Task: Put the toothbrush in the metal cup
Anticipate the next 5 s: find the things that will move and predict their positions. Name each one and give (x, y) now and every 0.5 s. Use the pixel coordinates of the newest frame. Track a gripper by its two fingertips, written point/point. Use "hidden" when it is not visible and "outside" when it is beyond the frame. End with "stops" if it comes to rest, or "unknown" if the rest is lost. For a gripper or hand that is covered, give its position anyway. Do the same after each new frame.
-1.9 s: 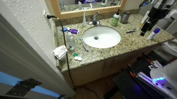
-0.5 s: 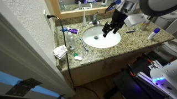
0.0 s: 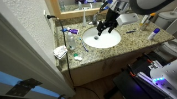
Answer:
gripper: (108, 32)/(99, 35) (98, 31)/(89, 32) (94, 30)/(84, 31) (93, 36)/(85, 37) (91, 38)/(82, 40) (88, 38)/(80, 39) (86, 39)/(78, 41) (87, 40)/(79, 41) (86, 41)/(79, 42) (83, 41)/(80, 41) (83, 40)/(82, 40)

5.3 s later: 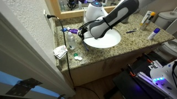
blue and white toothbrush: (85, 44) (91, 32) (98, 18) hidden hidden hidden (133, 1) (133, 2) (133, 3) (131, 5) (129, 9)
gripper: (83, 39)/(82, 39) (90, 19)/(89, 19) (98, 9)/(97, 9) outside outside outside outside outside outside outside outside

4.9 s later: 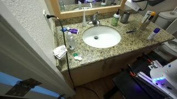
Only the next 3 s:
blue and white toothbrush: (129, 7) (127, 13) (128, 12) (128, 13) (127, 14) hidden hidden
gripper: outside (135, 2)/(135, 2) (138, 1)/(138, 1) (137, 2)/(137, 2) (134, 6)/(134, 6) (134, 7)/(132, 7) (135, 8)/(129, 5)

